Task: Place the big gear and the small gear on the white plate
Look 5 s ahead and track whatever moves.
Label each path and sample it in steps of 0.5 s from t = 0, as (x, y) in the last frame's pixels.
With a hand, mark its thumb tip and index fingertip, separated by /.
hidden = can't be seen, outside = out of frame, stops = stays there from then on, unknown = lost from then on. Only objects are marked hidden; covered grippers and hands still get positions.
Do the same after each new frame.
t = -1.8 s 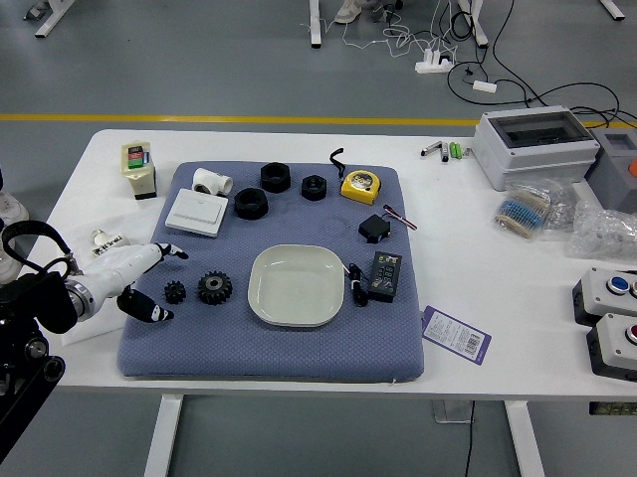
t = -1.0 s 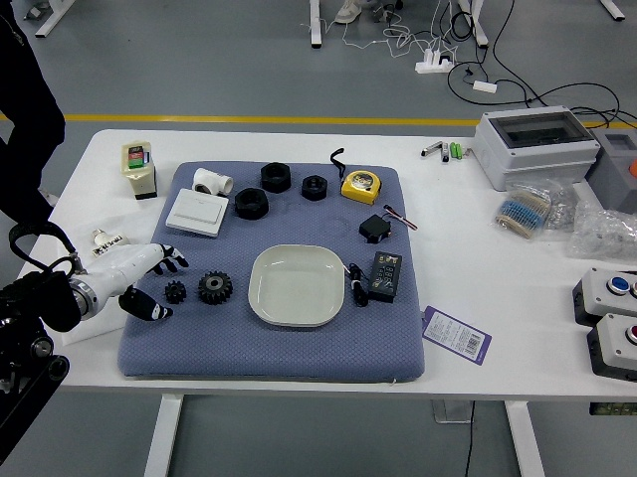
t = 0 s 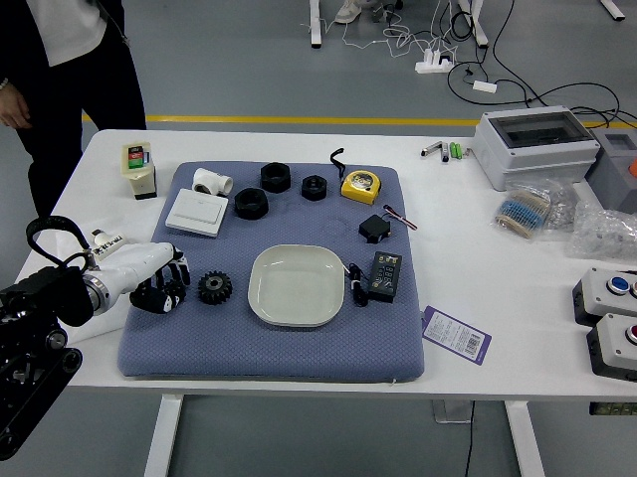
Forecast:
small black gear: (174, 291) (202, 273) (235, 264) (276, 285) (273, 290) stops
white and black robot hand: (176, 300)/(187, 282) (202, 284)/(214, 266) (232, 277)/(246, 259) (273, 300)/(288, 278) (267, 300)/(287, 271) (259, 295)/(281, 256) (208, 289)/(233, 249) (205, 302)/(230, 260) (215, 309)/(238, 267) (217, 309)/(235, 272) (219, 298)/(231, 272)
human hand on the left: (29, 117)/(29, 127) (62, 127)/(61, 138) (88, 136)/(86, 147) (86, 139)/(84, 150) stops

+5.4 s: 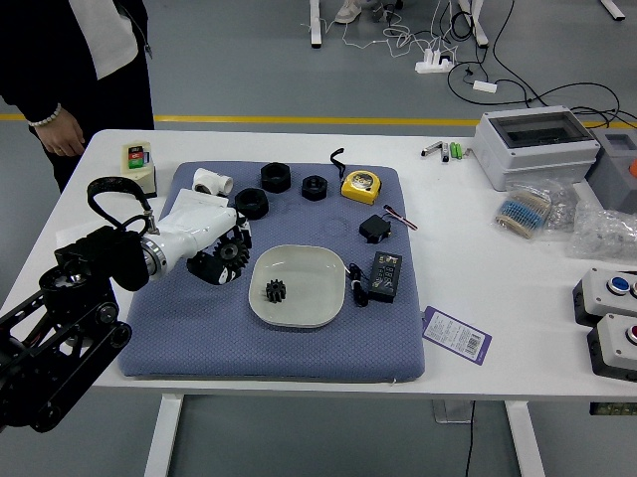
big black gear: (232, 253) (295, 252) (325, 282) (321, 294) (315, 293) stops
white and black robot hand: (236, 273)/(249, 246) (298, 273)/(313, 244) (329, 299)/(345, 270) (322, 302)/(346, 260) (313, 288)/(338, 233) (305, 227)/(307, 174) (262, 170)/(251, 140) (225, 153)/(218, 139) (196, 149)/(191, 142) (182, 156)/(177, 149) (177, 161)/(172, 154)
human hand on the left: (83, 141)/(83, 153) (77, 142)/(77, 154) (53, 148)/(53, 160) outside (80, 54)/(67, 69) outside outside outside outside outside outside

